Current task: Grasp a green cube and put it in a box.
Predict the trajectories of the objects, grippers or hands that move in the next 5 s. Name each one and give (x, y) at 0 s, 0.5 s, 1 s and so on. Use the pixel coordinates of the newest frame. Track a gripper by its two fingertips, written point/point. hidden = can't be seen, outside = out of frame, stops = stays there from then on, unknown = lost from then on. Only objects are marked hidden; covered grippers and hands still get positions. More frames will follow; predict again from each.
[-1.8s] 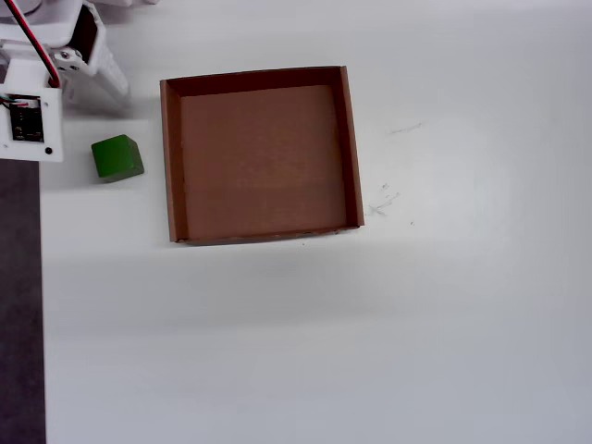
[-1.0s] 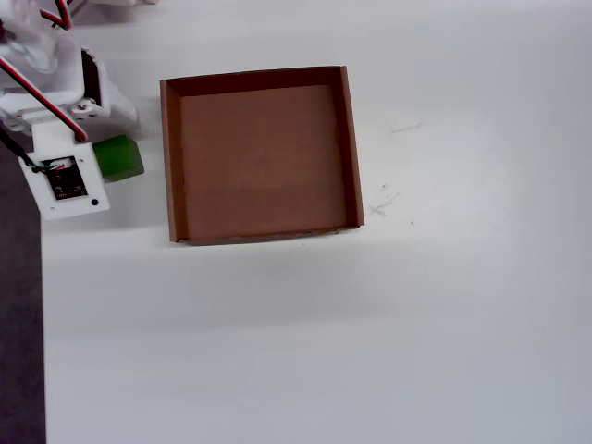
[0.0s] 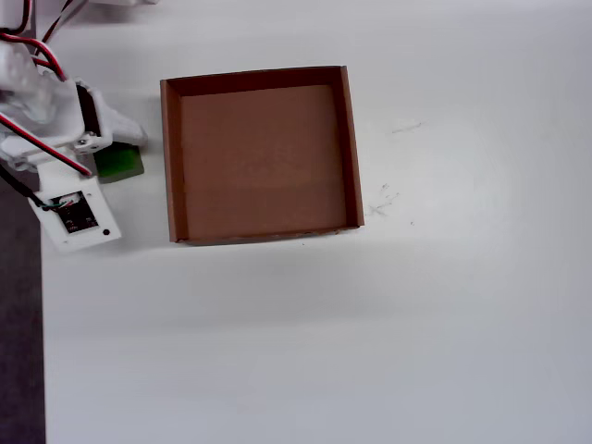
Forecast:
green cube: (117, 158) (117, 158) (114, 160) (111, 161) (105, 158) (96, 151) hidden (219, 145) (219, 145) (220, 147) hidden
white robot gripper: (145, 142)/(91, 162) (152, 146)/(91, 169) (144, 149)/(91, 170) (138, 152)/(92, 170) (132, 147)/(85, 166) (149, 123)/(106, 146) (208, 118)/(169, 148) (235, 127)/(199, 159) (240, 129)/(204, 161) (240, 131)/(204, 163) (245, 125)/(204, 164)

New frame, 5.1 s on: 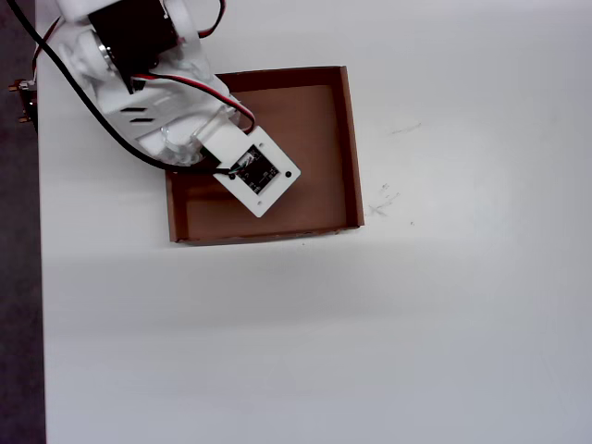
white robot gripper: (246, 123)/(204, 164) (246, 124)/(205, 165) (239, 119)/(193, 162) (169, 88)/(111, 108) (144, 74)/(94, 77) (140, 88)/(95, 85) (134, 93)/(90, 89) (128, 95)/(85, 90) stops

